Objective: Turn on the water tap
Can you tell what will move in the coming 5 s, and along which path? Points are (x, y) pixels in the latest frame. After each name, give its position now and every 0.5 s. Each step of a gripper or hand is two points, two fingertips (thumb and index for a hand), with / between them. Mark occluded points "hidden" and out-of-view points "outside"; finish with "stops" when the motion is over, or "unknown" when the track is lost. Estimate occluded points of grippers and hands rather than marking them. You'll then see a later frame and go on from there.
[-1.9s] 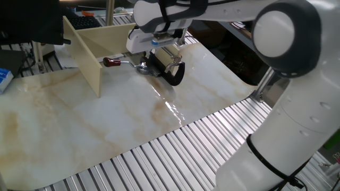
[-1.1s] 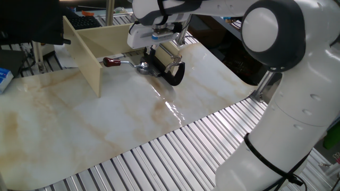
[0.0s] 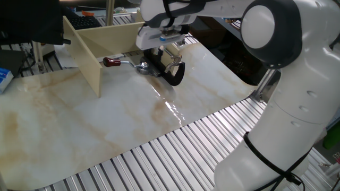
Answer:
gripper: (156, 63)/(156, 63) (160, 62)/(160, 62) (160, 62)/(160, 62) (158, 62)/(158, 62) (155, 54)/(155, 54) (156, 52)/(156, 52) (162, 56)/(162, 56) (167, 56)/(167, 56) (169, 58)/(169, 58) stops

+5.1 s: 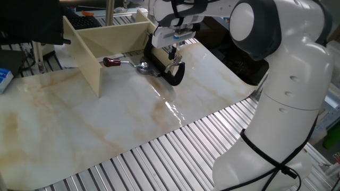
gripper: (171, 59)/(171, 59) (171, 60)/(171, 60) (171, 60)/(171, 60) (170, 60)/(170, 60) (171, 60)/(171, 60) (174, 61)/(174, 61) (176, 63)/(176, 63) (179, 64)/(179, 64) stops

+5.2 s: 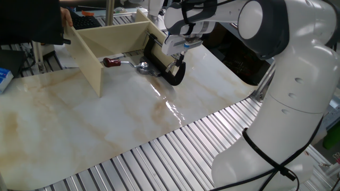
gripper: (178, 66)/(178, 66) (180, 66)/(180, 66) (182, 64)/(182, 64) (185, 64)/(185, 64) (185, 65)/(185, 65) (179, 65)/(179, 65) (170, 60)/(170, 60) (162, 56)/(162, 56) (160, 56)/(160, 56) stops

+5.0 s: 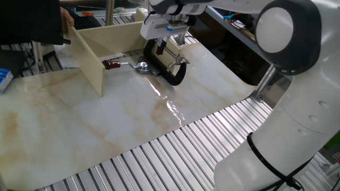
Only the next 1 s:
human hand: (73, 25)/(65, 33) (70, 15)/(64, 16) (72, 14)/(67, 15)

